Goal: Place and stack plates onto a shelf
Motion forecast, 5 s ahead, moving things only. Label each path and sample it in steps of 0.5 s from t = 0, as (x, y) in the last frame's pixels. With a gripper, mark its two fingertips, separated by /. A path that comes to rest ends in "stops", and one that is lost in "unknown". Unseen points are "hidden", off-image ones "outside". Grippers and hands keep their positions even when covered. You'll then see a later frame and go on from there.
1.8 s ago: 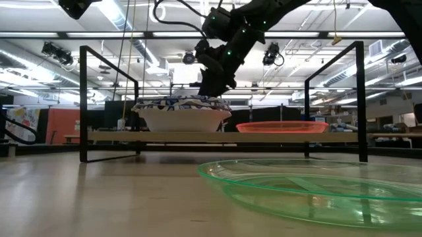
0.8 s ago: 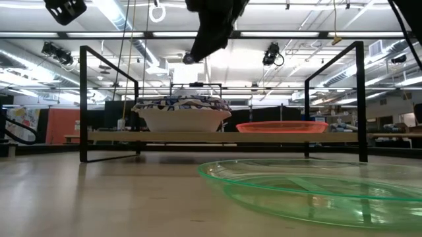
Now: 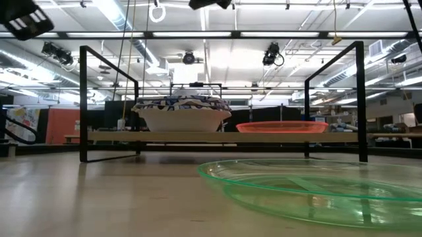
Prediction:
white bowl with patterned rim: hidden hidden hidden hidden hidden hidden hidden hidden hidden (124, 9) (162, 40)
robot's left gripper: outside outside outside outside outside outside outside outside outside (149, 24)/(149, 23) (167, 59)/(167, 59)
robot's right gripper: outside/(197, 9) outside/(200, 3) outside/(199, 4) outside/(199, 4) outside/(199, 4) outside/(213, 6) outside outside/(254, 2) outside/(276, 8) outside/(291, 10) (319, 16)/(300, 33)

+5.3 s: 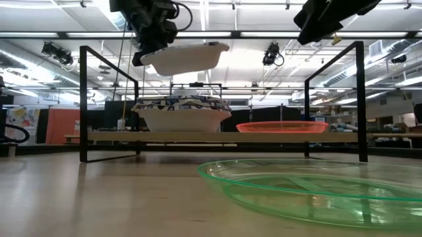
white bowl with patterned rim: (185, 59) (183, 78) (182, 93) (182, 99) (183, 103) stops
robot's left gripper: (170, 63)/(170, 63) (172, 87)/(172, 87) (168, 91)/(168, 91) (168, 94)/(170, 91) (164, 100)/(170, 94) (162, 96)/(168, 91) (162, 61)/(165, 53) outside outside outside outside
robot's right gripper: (322, 27)/(303, 43) (322, 25)/(302, 42) (319, 21)/(300, 39) (319, 21)/(300, 39) (319, 21)/(300, 39) (310, 7)/(292, 27) outside/(285, 17) outside outside outside/(380, 30) (403, 45)/(413, 73)

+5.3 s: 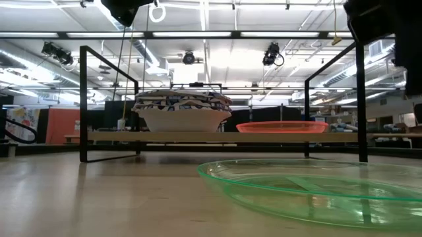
green translucent plate: (323, 190) (323, 190) (323, 190) (323, 190) (323, 190) (325, 191) (327, 189) (320, 148) (303, 30) (279, 0) (275, 32)
robot's right gripper: (402, 69)/(412, 95) (415, 142)/outside (387, 154)/(404, 177) (380, 166)/(394, 184) (385, 175)/(391, 182) (387, 178)/(389, 180) (387, 176)/(387, 177) (383, 134)/(383, 135) (337, 56)/(337, 57) (282, 15)/(282, 15) (272, 35)/(272, 35)

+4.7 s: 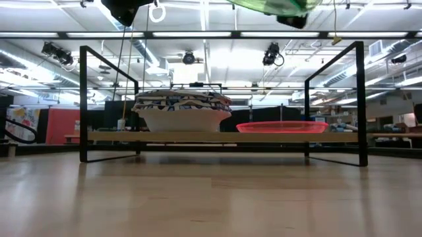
green translucent plate: (274, 0) (276, 53) (281, 76) (284, 95) (282, 103) (283, 112) (284, 120) (285, 126) stops
robot's right gripper: (270, 13)/(270, 14) (274, 49)/(274, 50) (274, 66)/(274, 66) (278, 83)/(278, 84) (277, 87)/(277, 87) (277, 103)/(277, 103) (277, 103)/(277, 104) (278, 101)/(276, 105) (279, 100)/(275, 105) (260, 93)/(258, 98) (263, 50)/(259, 58)

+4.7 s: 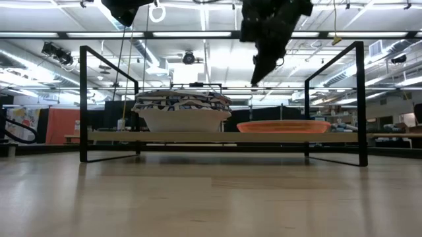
robot's right gripper: (255, 79)/(253, 84) (274, 27)/(268, 38) outside outside outside outside outside outside outside outside outside

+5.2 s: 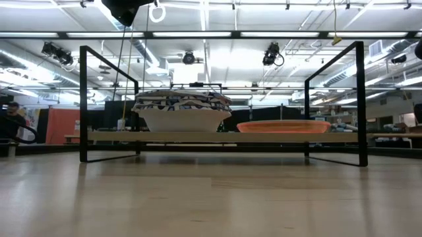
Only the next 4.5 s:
pink translucent plate: hidden hidden hidden hidden (390, 13) hidden hidden (268, 41) (277, 87) (284, 108)
robot's right gripper: outside outside outside outside (401, 63)/(401, 64) outside outside (263, 45)/(263, 46) (271, 84)/(271, 84) (275, 104)/(275, 104)

